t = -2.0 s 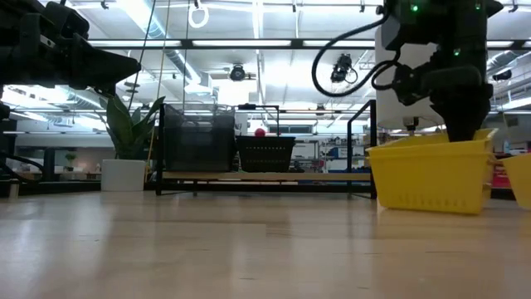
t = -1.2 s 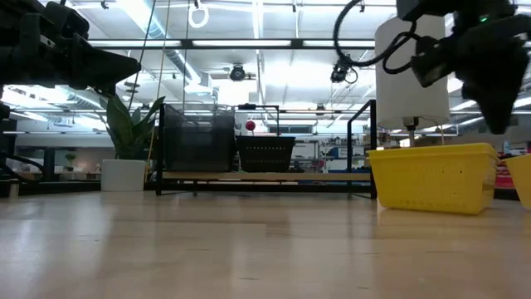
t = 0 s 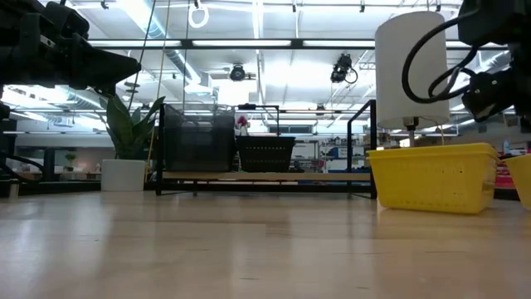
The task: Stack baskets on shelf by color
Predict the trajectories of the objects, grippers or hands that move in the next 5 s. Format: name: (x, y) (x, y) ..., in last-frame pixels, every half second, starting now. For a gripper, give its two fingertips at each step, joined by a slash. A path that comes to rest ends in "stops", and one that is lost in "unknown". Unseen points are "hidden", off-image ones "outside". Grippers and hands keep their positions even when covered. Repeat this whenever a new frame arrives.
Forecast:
yellow plastic basket: (431, 179) (431, 179) (422, 180) (422, 180) (428, 180) (441, 180) (456, 181) (461, 181) (461, 181) (463, 181) (466, 181)
yellow plastic basket: (432, 174) (432, 174) (422, 175) (422, 175) (428, 175) (441, 175) (456, 175) (461, 175) (461, 175) (463, 175) (466, 175)
yellow plastic basket: (529, 181) (529, 174) (508, 89) (462, 82) (442, 106) (449, 134) (457, 142) (461, 149) (461, 152) (463, 152) (466, 153)
robot's right gripper: outside outside (517, 99)/(517, 100) (453, 75)/(453, 76) (411, 83)/(411, 83) (416, 111)/(415, 111) (426, 116)/(423, 117) (428, 116)/(421, 117) (416, 123)/(409, 123) (420, 132)/(417, 132) (418, 136)/(417, 137)

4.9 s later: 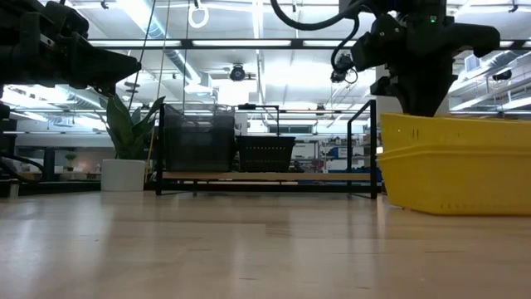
yellow plastic basket: (465, 181) (468, 181) (468, 181) (468, 181) (468, 181) (468, 181) (468, 181) (469, 180) (454, 165) (402, 111) (373, 85)
yellow plastic basket: (465, 175) (468, 174) (468, 174) (468, 174) (468, 174) (468, 174) (468, 174) (469, 174) (454, 158) (403, 104) (374, 78)
yellow plastic basket: (465, 152) (467, 162) (468, 168) (468, 168) (468, 168) (468, 168) (468, 168) (469, 167) (454, 151) (405, 96) (376, 71)
robot's right gripper: (418, 134)/(418, 134) (415, 139)/(410, 141) (437, 140)/(431, 142) (509, 123)/(496, 126) outside/(522, 121) (402, 97)/(407, 105) (386, 133)/(402, 143) (421, 171)/(428, 174) (459, 153)/(458, 154) (406, 74)/(405, 75) (389, 31)/(388, 32)

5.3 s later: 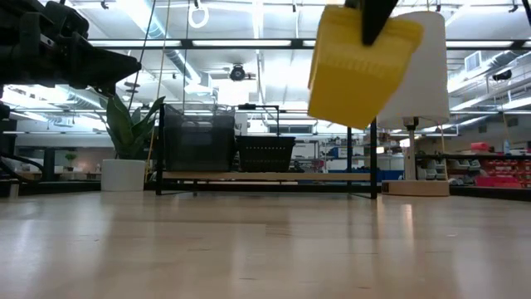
yellow plastic basket: (359, 74) (337, 90) (334, 112) (331, 133) (329, 155) stops
yellow plastic basket: (361, 67) (338, 86) (335, 108) (332, 130) (329, 152) stops
yellow plastic basket: (363, 61) (339, 81) (336, 104) (332, 126) (329, 149) stops
robot's right gripper: (371, 44)/(370, 45) (343, 81)/(342, 81) (333, 114)/(332, 114) (329, 143)/(328, 142) (329, 148)/(329, 147) (328, 137)/(328, 135) (329, 82)/(331, 86) (348, 62)/(349, 67) (373, 74)/(372, 82) (394, 89)/(390, 97) (400, 104)/(395, 113)

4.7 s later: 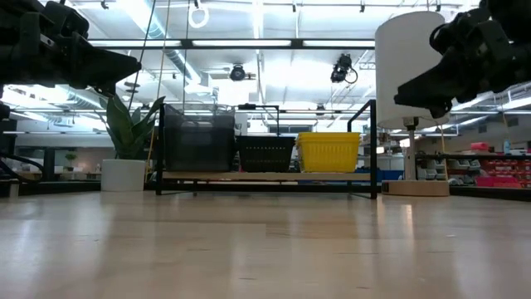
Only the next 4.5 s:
robot's right gripper: (396, 90)/(391, 99) (399, 104)/(395, 114) stops

